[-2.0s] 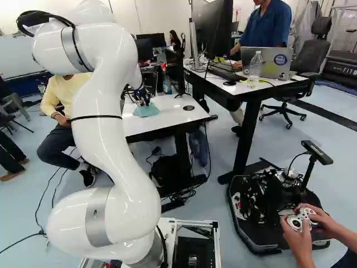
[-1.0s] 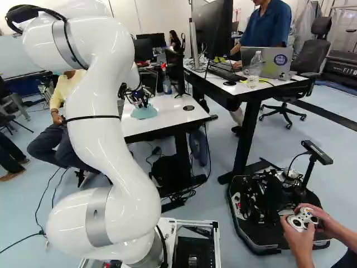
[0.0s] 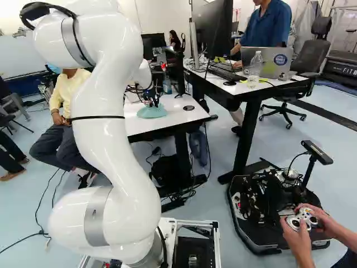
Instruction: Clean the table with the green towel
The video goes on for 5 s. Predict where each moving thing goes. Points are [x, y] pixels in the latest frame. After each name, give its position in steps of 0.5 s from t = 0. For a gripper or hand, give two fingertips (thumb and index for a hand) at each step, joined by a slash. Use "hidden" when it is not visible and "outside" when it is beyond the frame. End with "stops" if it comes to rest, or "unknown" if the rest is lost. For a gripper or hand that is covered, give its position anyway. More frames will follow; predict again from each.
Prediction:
green towel: [152, 112] [153, 108] [148, 109] [142, 110] [142, 113] [148, 112] [150, 111] [151, 109] [152, 108] [152, 106] [151, 104]
robot gripper: [155, 108]/[157, 107] [153, 104]/[156, 103] [148, 105]/[151, 104] [142, 106]/[145, 105] [144, 109]/[147, 107] [151, 108]/[154, 107] [152, 107]/[155, 105] [152, 105]/[155, 104] [152, 104]/[155, 102] [152, 101]/[155, 100] [151, 98]/[154, 97]
hand on the left: [302, 220]/[284, 217] [304, 221]/[284, 216] [307, 222]/[285, 216] [310, 223]/[285, 216] [311, 222]/[285, 216] [308, 220]/[284, 217] [306, 219]/[284, 217] stops

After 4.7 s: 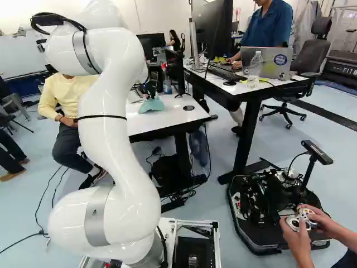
green towel: [152, 106] [151, 103] [150, 100] [149, 97] [147, 94] [149, 94] [150, 94] [151, 93] [158, 94] [166, 94] [173, 94]
silver game controller: [301, 219] [301, 219] [294, 215] [288, 212] [281, 208] [284, 207] [286, 205] stops
robot gripper: [152, 100]/[155, 99] [150, 97]/[153, 95] [149, 93]/[152, 92] [147, 90]/[150, 89] [146, 88]/[149, 87] [148, 87]/[150, 86] [149, 87]/[152, 85] [151, 86]/[153, 85] [158, 86]/[161, 85] [166, 87]/[169, 85] [173, 86]/[176, 85]
hand on the left: [301, 219]/[283, 217] [305, 221]/[283, 217] [298, 217]/[277, 213] [290, 213]/[271, 209] [284, 209]/[265, 206] [288, 208]/[267, 205] [291, 208]/[270, 204] [295, 207]/[272, 203] [295, 207]/[272, 203] [293, 206]/[272, 203] [292, 205]/[272, 203]
hand on the right: [308, 216]/[297, 208] [308, 216]/[297, 208] [301, 212]/[291, 204] [294, 208]/[284, 201] [288, 204]/[278, 197] [290, 202]/[280, 196] [293, 200]/[282, 195] stops

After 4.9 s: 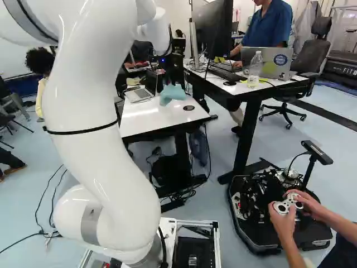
green towel: [172, 94] [177, 93] [178, 92] [181, 99] [182, 112] stops
silver game controller: [288, 204] [288, 204] [289, 204] [290, 205] [290, 205] [290, 205] [297, 212] [303, 217] stops
robot gripper: [172, 87]/[175, 85] [177, 85]/[180, 84] [178, 84]/[181, 83] [174, 84]/[187, 82] [171, 83]/[190, 80] [171, 83]/[190, 80] [170, 85]/[190, 81] [169, 87]/[189, 84] [168, 90]/[190, 88] [167, 97]/[190, 94] [162, 104]/[186, 102]
hand on the left: [292, 205]/[272, 203] [291, 205]/[272, 203] [291, 207]/[272, 203] [285, 203]/[272, 203] [286, 203]/[272, 203] [284, 202]/[272, 199] [286, 208]/[278, 208] [291, 213]/[284, 213] [289, 210]/[282, 212] [288, 213]/[282, 213] [289, 214]/[282, 214]
hand on the right: [295, 198]/[283, 195] [293, 197]/[283, 195] [296, 196]/[284, 195] [297, 195]/[284, 195] [295, 195]/[284, 195] [295, 197]/[283, 194] [301, 204]/[290, 201] [307, 209]/[295, 208] [306, 207]/[296, 204] [305, 208]/[293, 206] [305, 209]/[294, 207]

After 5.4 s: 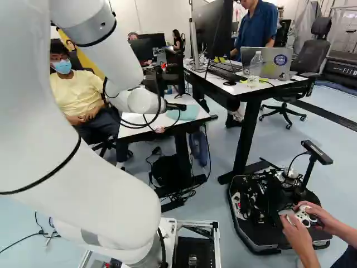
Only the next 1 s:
robot gripper: [157, 109]/[182, 108] [152, 117]/[178, 116] [147, 126]/[174, 125]

